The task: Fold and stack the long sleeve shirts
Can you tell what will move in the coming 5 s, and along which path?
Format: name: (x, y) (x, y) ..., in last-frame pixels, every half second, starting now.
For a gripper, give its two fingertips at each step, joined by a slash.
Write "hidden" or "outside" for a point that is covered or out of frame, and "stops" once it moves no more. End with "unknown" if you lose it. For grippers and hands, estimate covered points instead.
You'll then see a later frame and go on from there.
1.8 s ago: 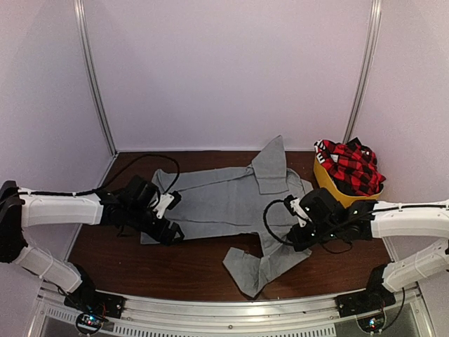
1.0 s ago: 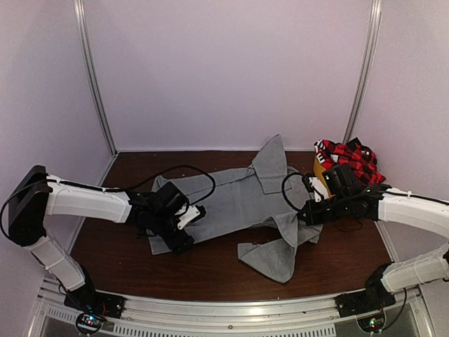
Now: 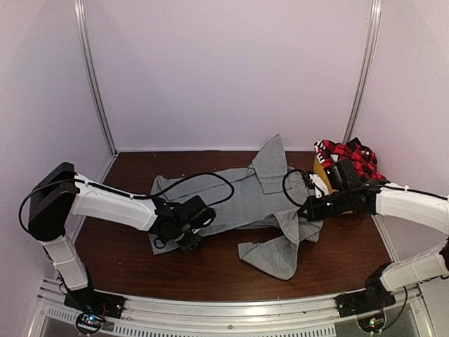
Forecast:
grey long sleeve shirt: (245, 208) (246, 206) (246, 205) (246, 204) (245, 202) (245, 201) (245, 201) (245, 201) (243, 200) (241, 197) (241, 197)
robot's left gripper: (182, 223)/(194, 240) (168, 221)/(179, 237) (165, 225)/(170, 232) (167, 225)/(167, 226) (165, 213)/(167, 215) (157, 216)/(161, 220) (150, 209)/(158, 215) (146, 184)/(164, 193) (151, 174)/(174, 181) (155, 171)/(177, 176) (159, 182)/(180, 186)
robot's right gripper: (299, 213)/(299, 213) (301, 212)/(302, 212) (300, 210)/(301, 210) (299, 206)/(300, 206) (292, 201)/(292, 201) (286, 197)/(289, 197) (290, 182)/(308, 179) (291, 230)/(310, 226) (300, 218)/(300, 218) (296, 170)/(297, 170) (284, 189)/(306, 176)

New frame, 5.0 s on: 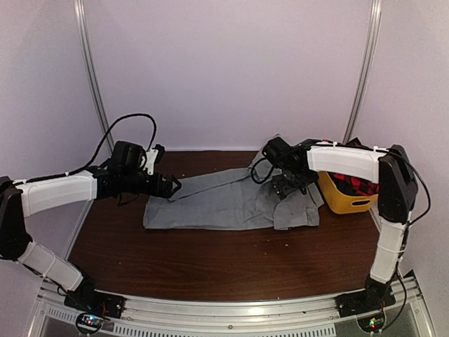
robot's left gripper: (159, 182)/(180, 186) (161, 186)/(182, 189) (162, 186)/(183, 189) (162, 187)/(183, 189) (167, 190)/(187, 194) (183, 194)/(203, 198) (194, 198)/(214, 203) (232, 206)/(248, 210) (253, 206)/(263, 207) (265, 206)/(265, 206) (229, 185)/(229, 185)
robot's right gripper: (285, 191)/(309, 178) (291, 206)/(315, 202) (290, 204)/(293, 204) (305, 156)/(306, 156) (299, 178)/(299, 178) (260, 194)/(269, 191) (242, 200)/(259, 197) (260, 190)/(276, 191) (271, 191)/(287, 192) (279, 193)/(294, 195) (285, 195)/(301, 195)

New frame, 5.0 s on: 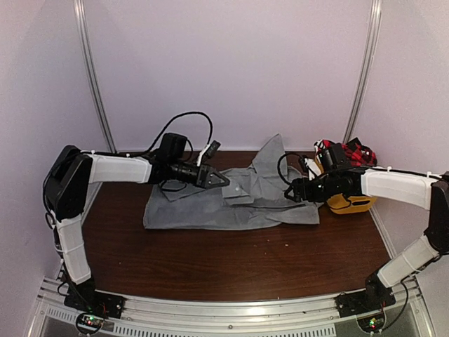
robot's left gripper: (229, 185)/(229, 185) (213, 199)/(214, 199) (203, 209)/(208, 208) (206, 199)/(211, 195) (209, 201)/(213, 197) (212, 192)/(212, 192) (213, 154)/(213, 154) (218, 125)/(218, 125) (215, 150)/(215, 150) (201, 151)/(201, 151) (186, 181)/(186, 181)
robot's right gripper: (285, 195)/(301, 195) (287, 199)/(304, 199) (287, 204)/(303, 204) (286, 207)/(302, 207) (286, 208)/(302, 208) (292, 205)/(309, 204) (297, 210)/(315, 209) stops

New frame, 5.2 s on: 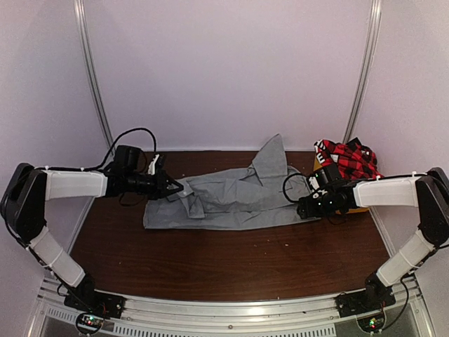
robot's left gripper: (182, 188)/(183, 188) (176, 197)/(183, 193) (172, 203)/(181, 198) (167, 199)/(179, 196) (169, 205)/(178, 202) (175, 205)/(176, 204) (175, 192)/(175, 192) (171, 181)/(171, 181) (169, 195)/(169, 195) (159, 209)/(166, 207) (168, 210)/(177, 209)
robot's right gripper: (298, 211)/(317, 210) (297, 211)/(315, 210) (295, 213)/(313, 211) (294, 215)/(312, 214) (293, 215)/(311, 214) (294, 217)/(311, 215) (294, 217)/(312, 215) (295, 218)/(313, 216) (296, 214)/(315, 212) (297, 212)/(315, 210) (291, 201)/(309, 200)

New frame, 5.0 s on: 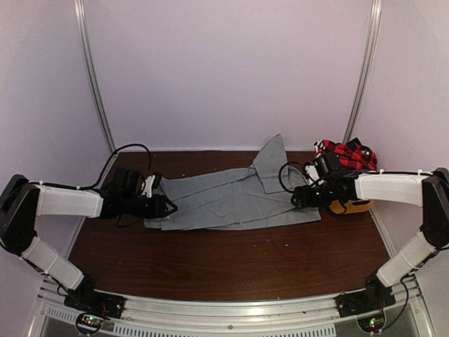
grey long sleeve shirt: (239, 197) (239, 197) (239, 197) (242, 202) (242, 217) (242, 220) (242, 220) (242, 220) (243, 218) stops
robot's left gripper: (168, 210)/(177, 209) (181, 220)/(190, 220) (178, 215)/(188, 216) (178, 223)/(188, 224) (160, 241)/(171, 242) (159, 207)/(176, 207) (158, 206)/(177, 203) (159, 203)/(176, 198) (158, 205)/(174, 199) (162, 208)/(173, 204) (165, 210)/(173, 208)
robot's right gripper: (291, 201)/(309, 200) (277, 208)/(293, 207) (281, 208)/(297, 207) (285, 217)/(301, 216) (285, 240)/(302, 239) (285, 203)/(306, 203) (286, 174)/(305, 174) (285, 179)/(295, 180) (294, 158)/(294, 159) (300, 148)/(300, 148) (301, 142)/(301, 142)

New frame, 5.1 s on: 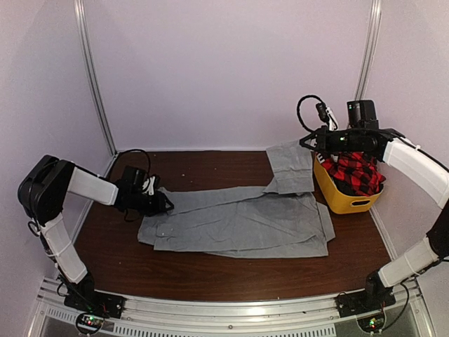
grey long sleeve shirt: (246, 216) (246, 216) (246, 216) (246, 217) (246, 217) (244, 220) (239, 224) (238, 225) stops
robot's left gripper: (167, 209)/(173, 207) (171, 208)/(172, 207) (171, 197)/(171, 197) (163, 183)/(164, 183) (162, 186)/(162, 186) (160, 190)/(160, 190) (160, 193)/(160, 193) (153, 202)/(159, 199) (149, 193)/(160, 190) (164, 183)/(175, 184) (210, 194)/(217, 202)
robot's right gripper: (301, 142)/(301, 142) (301, 143)/(301, 143) (306, 142)/(306, 142) (315, 162)/(315, 162) (321, 155)/(321, 156) (325, 170)/(326, 171) (318, 204)/(318, 204) (313, 210)/(314, 210) (299, 210)/(299, 210) (284, 193)/(285, 193) (281, 172)/(281, 173)

